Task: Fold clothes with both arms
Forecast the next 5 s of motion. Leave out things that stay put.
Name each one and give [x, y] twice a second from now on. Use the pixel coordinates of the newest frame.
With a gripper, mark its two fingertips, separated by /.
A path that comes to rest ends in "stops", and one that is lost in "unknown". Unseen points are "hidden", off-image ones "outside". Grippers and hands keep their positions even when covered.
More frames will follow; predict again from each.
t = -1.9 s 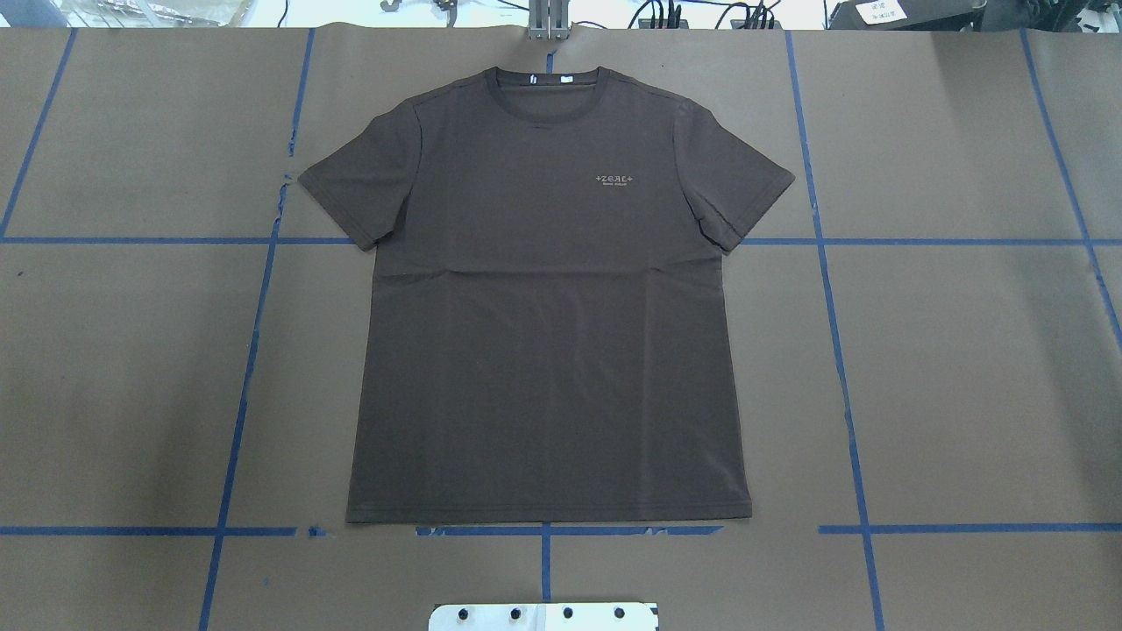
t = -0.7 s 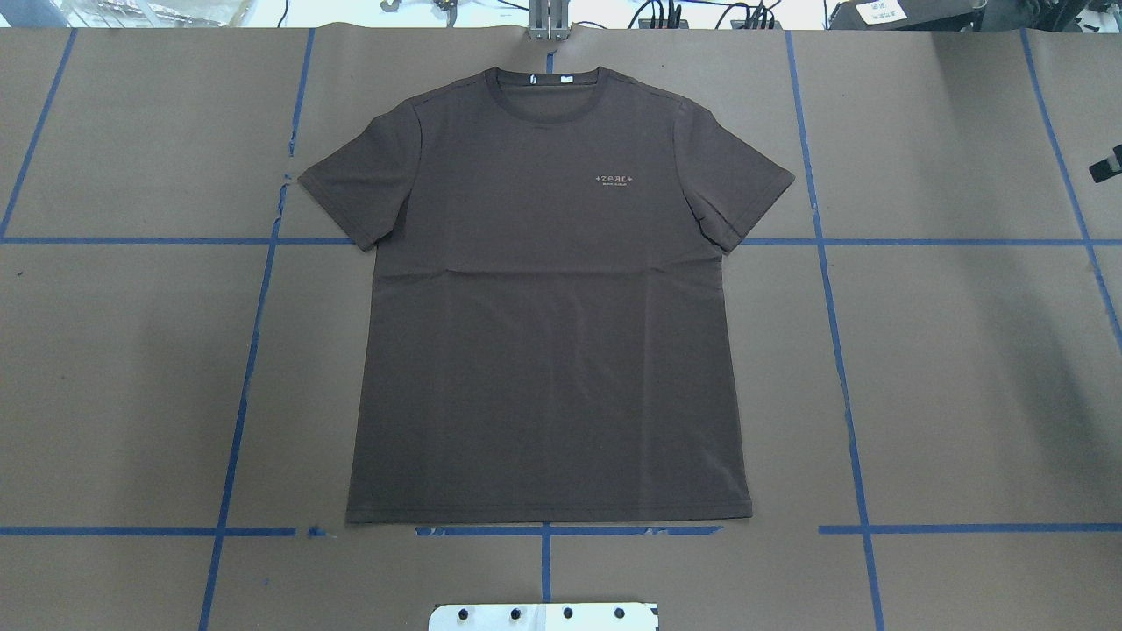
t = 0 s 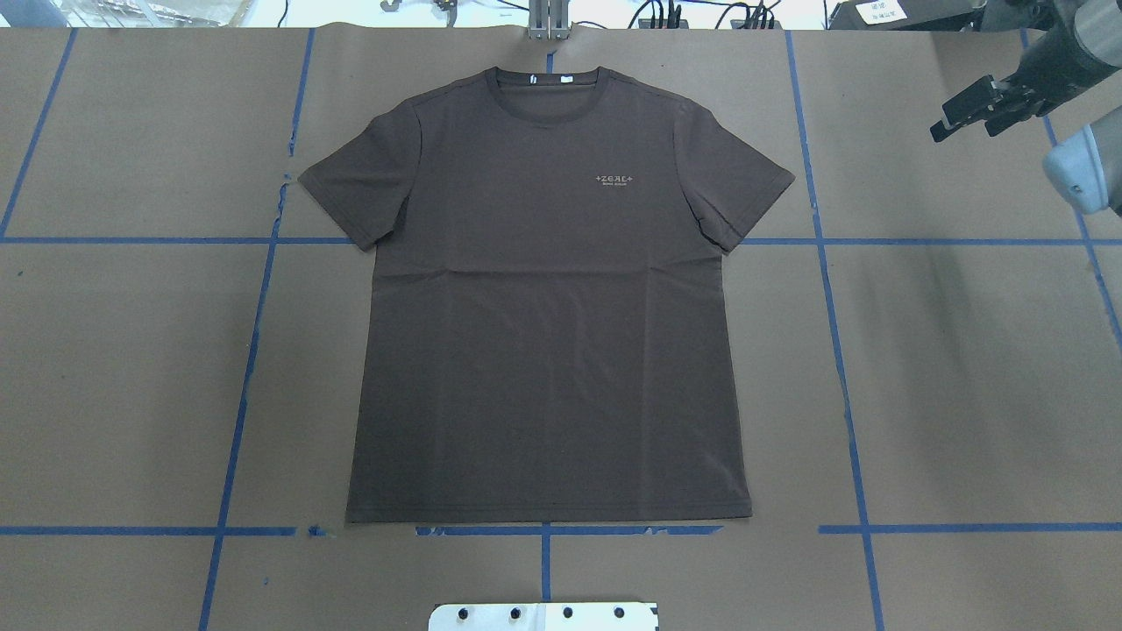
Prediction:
robot's left gripper: outside outside outside outside outside outside outside outside outside outside outside/[6, 53]
robot's right gripper: [934, 137]/[985, 131] [870, 141]/[924, 136] [778, 162]/[832, 161] [759, 170]/[812, 170] [760, 175]/[809, 175] [765, 175]/[796, 175] [769, 169]/[773, 169] [740, 147]/[741, 147] [658, 137]/[659, 137] [599, 145]/[601, 145] [586, 143]/[623, 143]

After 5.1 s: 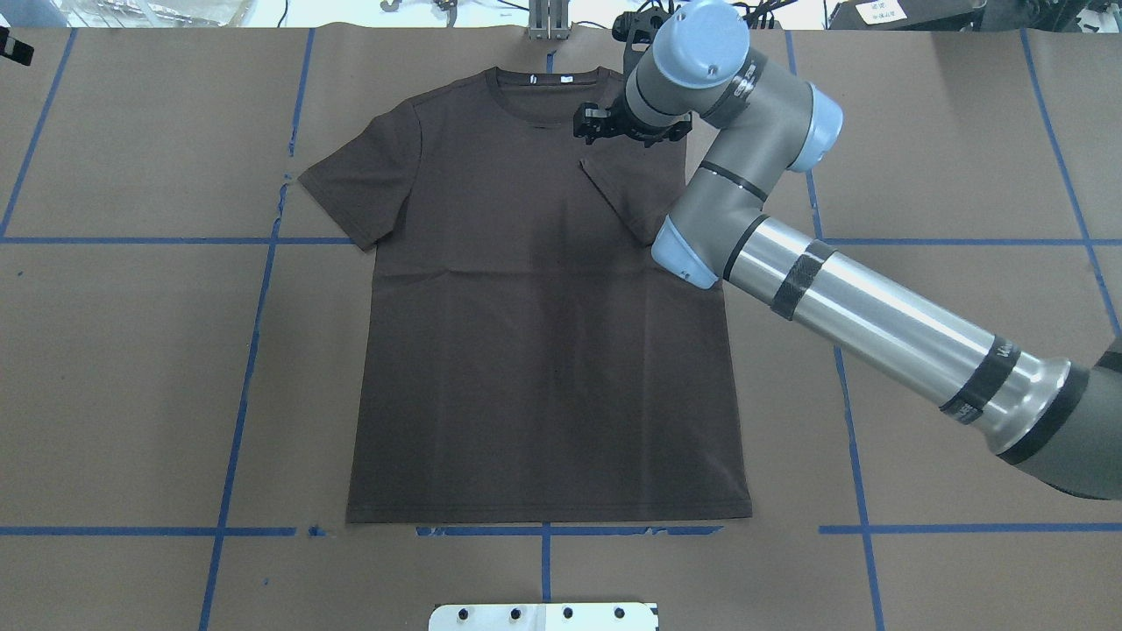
robot's left gripper: outside/[36, 60] [155, 113]/[215, 117] [247, 153]/[303, 148] [271, 166]/[326, 162] [277, 174]/[331, 171] [287, 181]/[337, 178] [304, 178]/[331, 177] [325, 174]/[326, 174] [371, 150]/[372, 150] [461, 161]/[463, 161] [489, 170]/[491, 170]
robot's right gripper: [594, 140]/[645, 142] [690, 150]/[753, 160] [770, 175]/[834, 178] stops

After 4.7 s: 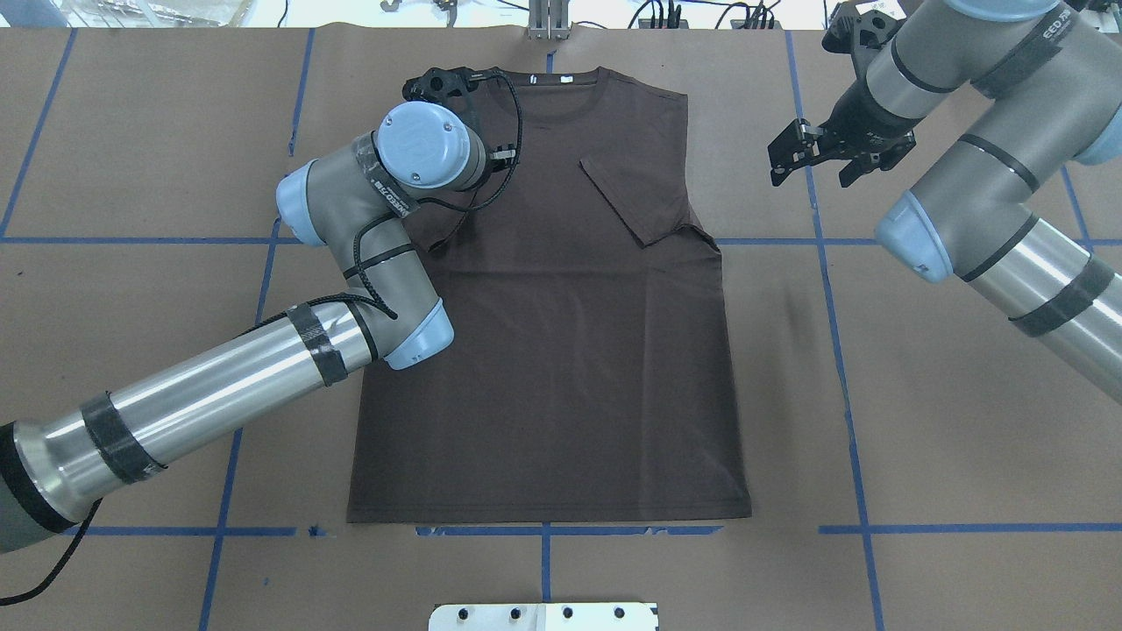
robot's left gripper: [481, 168]/[483, 168] [490, 171]/[493, 171] [474, 180]/[514, 171] [406, 218]/[468, 209] [361, 231]/[429, 227] [359, 229]/[428, 224] [360, 228]/[429, 223] [359, 225]/[428, 221] [358, 224]/[427, 220] [345, 233]/[414, 228] [296, 356]/[363, 335]
robot's right gripper: [775, 181]/[838, 182] [774, 180]/[837, 181] [783, 183]/[847, 184] [779, 260]/[845, 266] [756, 375]/[820, 387] [721, 461]/[786, 469] [715, 488]/[779, 494] [724, 492]/[760, 496] [740, 497]/[740, 497] [733, 495]/[734, 495] [731, 492]/[732, 492]

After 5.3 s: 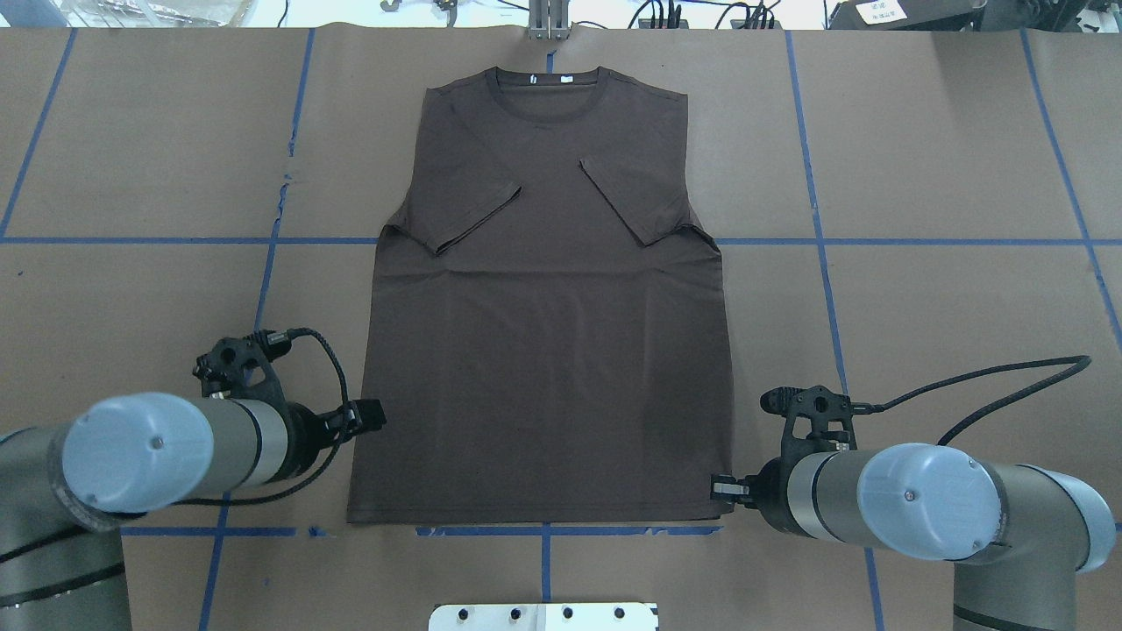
dark brown T-shirt: [549, 310] [549, 310] [549, 310] [549, 310] [549, 310] [550, 323] [557, 369] [552, 418] [551, 413] [555, 362] [552, 324]
robot's left gripper: [312, 451]/[377, 424] [326, 520]/[385, 492] [328, 522]/[381, 497] [337, 520]/[372, 503] [364, 514]/[366, 513] [371, 516]/[372, 515] [353, 571]/[355, 570] outside outside [359, 475]/[360, 475] [347, 322]/[348, 322]
robot's right gripper: [731, 490]/[731, 490] [728, 489]/[729, 489] [723, 489]/[723, 489] [722, 489]/[723, 489] [725, 489]/[726, 489] [729, 496]/[729, 496] [748, 563]/[749, 563] [774, 621]/[774, 621] [762, 581]/[763, 581] [762, 435]/[763, 435] [747, 299]/[748, 299]

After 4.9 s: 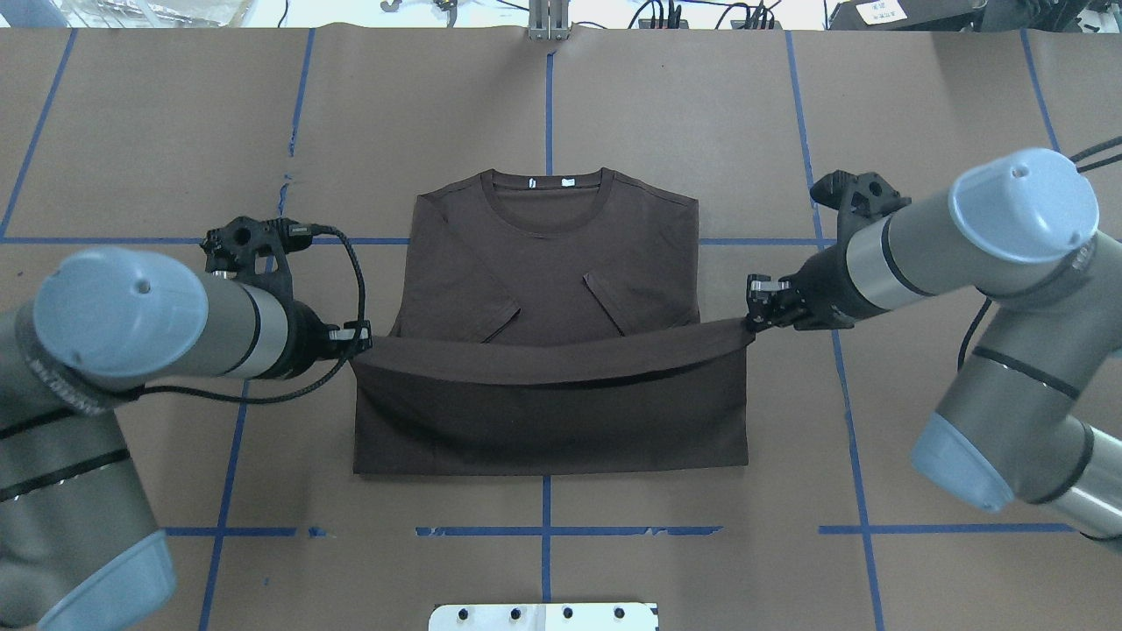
dark brown T-shirt: [552, 330] [551, 309] [550, 300] [549, 292] stops
robot's left gripper: [348, 353]/[349, 353] [362, 258]/[363, 257] [361, 213]/[362, 212] [370, 203]/[372, 203] [378, 196]/[379, 196] [365, 180]/[366, 180] [366, 175]/[367, 174] [371, 174]/[372, 174] [352, 177]/[395, 167] [341, 177]/[403, 165] [345, 174]/[407, 161]
robot's right gripper: [750, 328]/[751, 328] [739, 243]/[740, 243] [736, 204]/[736, 204] [726, 180]/[727, 180] [706, 167]/[707, 167] [714, 158]/[714, 158] [716, 155]/[716, 155] [714, 156]/[716, 157] [695, 152]/[741, 168] [685, 223]/[744, 242] [692, 309]/[748, 325]

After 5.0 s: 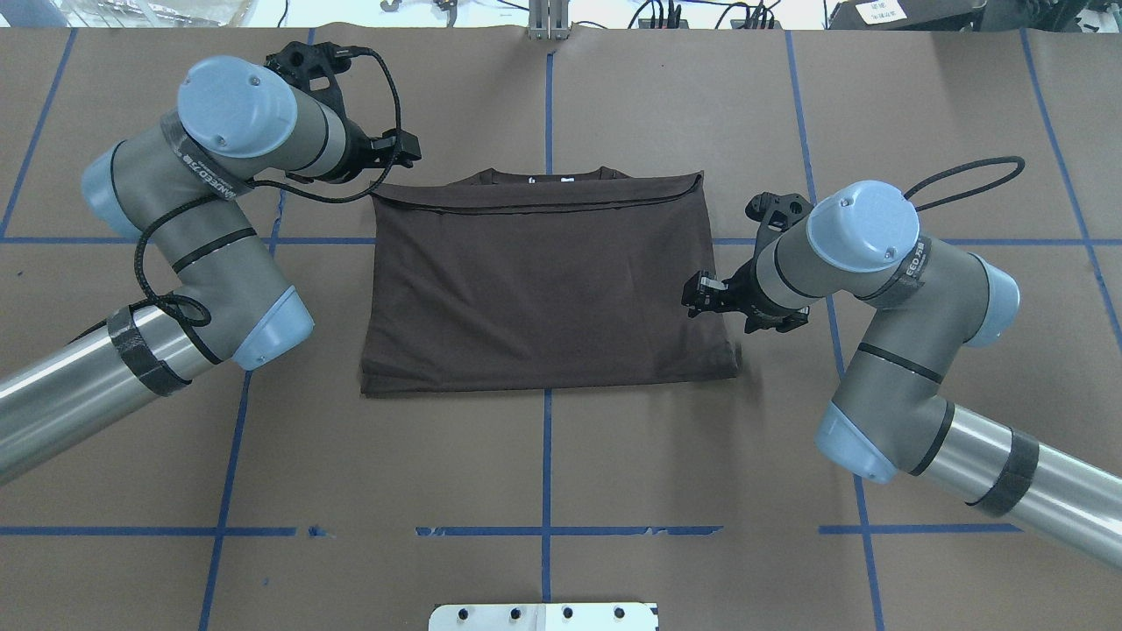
dark brown T-shirt: [547, 284] [547, 284] [547, 284] [547, 284] [547, 284] [547, 284] [547, 284] [561, 301] [605, 353] [640, 400] [643, 407]
robot's left gripper: [345, 173]/[407, 161] [344, 173]/[407, 161] [345, 173]/[407, 161] [346, 172]/[408, 160] [348, 171]/[410, 158] [348, 171]/[410, 158] [347, 171]/[409, 159] [347, 170]/[410, 158] [348, 170]/[410, 158] [352, 169]/[415, 156] [387, 258]/[448, 235]
robot's right gripper: [692, 309]/[749, 325] [708, 330]/[722, 334] [713, 336]/[713, 336] [712, 343]/[719, 345] [696, 336]/[748, 349] [699, 339]/[748, 351] [717, 346]/[722, 348] [726, 350]/[726, 350] [769, 451]/[769, 451] [806, 566]/[816, 566] [772, 501]/[828, 504]

